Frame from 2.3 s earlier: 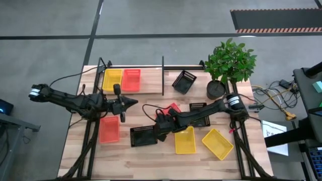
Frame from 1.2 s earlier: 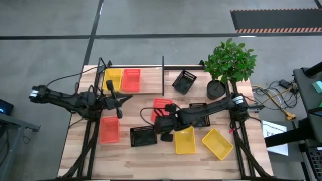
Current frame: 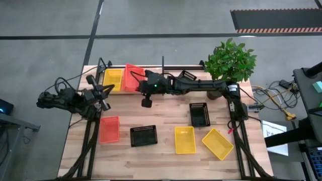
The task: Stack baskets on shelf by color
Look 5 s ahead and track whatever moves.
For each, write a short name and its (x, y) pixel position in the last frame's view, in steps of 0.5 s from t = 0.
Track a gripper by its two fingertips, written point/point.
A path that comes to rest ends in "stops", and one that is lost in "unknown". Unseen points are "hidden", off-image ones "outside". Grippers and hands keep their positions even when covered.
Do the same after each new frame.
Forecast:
robot's right gripper: (136, 88)/(136, 88) (132, 86)/(132, 86) (131, 84)/(131, 84) (133, 85)/(133, 85) (133, 86)/(133, 85) (132, 86)/(133, 83) (136, 85)/(137, 83) (144, 78)/(144, 78) (142, 77)/(142, 77) (144, 78)/(144, 78) (141, 82)/(141, 82)

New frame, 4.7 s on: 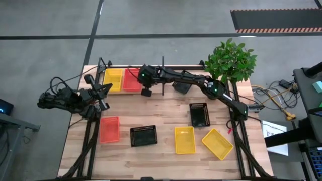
robot's right gripper: (143, 82)/(143, 82) (142, 83)/(142, 83) (143, 86)/(143, 86) (142, 92)/(142, 92) (144, 101)/(144, 101) (145, 110)/(145, 110) (150, 115)/(150, 115) (155, 122)/(155, 122) (160, 124)/(159, 121) (159, 130)/(155, 128) (157, 135)/(153, 133)

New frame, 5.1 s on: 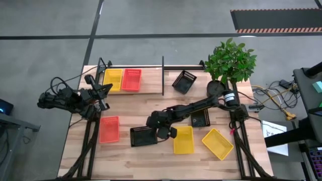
black plastic basket: (144, 136) (142, 130) (139, 101) (143, 89) (149, 82) (152, 77) stops
robot's left gripper: (114, 85)/(114, 85) (114, 85)/(114, 85) (114, 85)/(114, 85) (114, 85)/(114, 85) (114, 85)/(114, 85) (114, 85)/(114, 85) (114, 85)/(114, 85) (114, 85)/(114, 85) (114, 85)/(114, 85) (118, 86)/(118, 86) (138, 85)/(138, 85)
robot's right gripper: (156, 136)/(153, 134) (153, 134)/(153, 133) (148, 113)/(148, 113) (151, 86)/(151, 86) (150, 86)/(150, 86) (151, 86)/(151, 86) (152, 86)/(152, 86) (152, 87)/(152, 86) (150, 87)/(150, 84) (157, 98)/(157, 98) (174, 111)/(174, 111)

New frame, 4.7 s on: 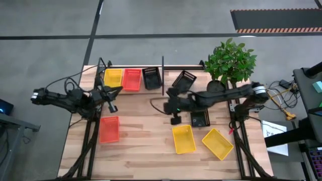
robot's left gripper: (124, 88)/(124, 88) (148, 82)/(148, 82) (157, 81)/(157, 81) (150, 86)/(150, 86) (147, 87)/(147, 87) (149, 92)/(149, 92) (146, 89)/(146, 89) (153, 101)/(153, 101) (139, 85)/(139, 85) (137, 79)/(137, 79) (141, 83)/(141, 83)
robot's right gripper: (163, 105)/(163, 105) (178, 112)/(178, 111) (181, 112)/(181, 112) stops

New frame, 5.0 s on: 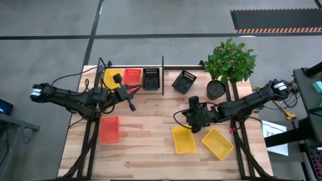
red plastic basket: (109, 129) (109, 129) (109, 129) (109, 129) (109, 129) (109, 129) (110, 129) (118, 125) (126, 122) stops
robot's left gripper: (141, 83)/(141, 83) (140, 82)/(140, 82) (143, 87)/(143, 87) (150, 105)/(150, 105) (124, 120)/(124, 120) (119, 123)/(121, 123) (119, 126)/(123, 129) (133, 120)/(137, 123) (127, 125)/(127, 131) (127, 132)/(125, 138) (126, 135)/(126, 137)

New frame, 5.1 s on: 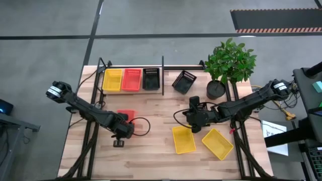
red plastic basket: (125, 123) (140, 115) (141, 89) (131, 74) (131, 76) (132, 77) stops
robot's left gripper: (127, 136)/(127, 136) (141, 127)/(141, 127) (139, 101)/(139, 101) (134, 83)/(134, 83) (133, 84)/(133, 84) (135, 86)/(135, 87) (135, 85)/(134, 87) (153, 93)/(153, 96) (147, 94)/(147, 97) (143, 94)/(143, 97) (142, 93)/(142, 97)
robot's right gripper: (182, 113)/(182, 113) (182, 113)/(182, 113) (182, 113)/(182, 113) (182, 113)/(182, 113) (182, 113)/(182, 113) (182, 113)/(182, 113) (182, 113)/(182, 113) (181, 114)/(181, 113) (178, 113)/(178, 112) (183, 104)/(185, 101) (175, 98)/(177, 94)

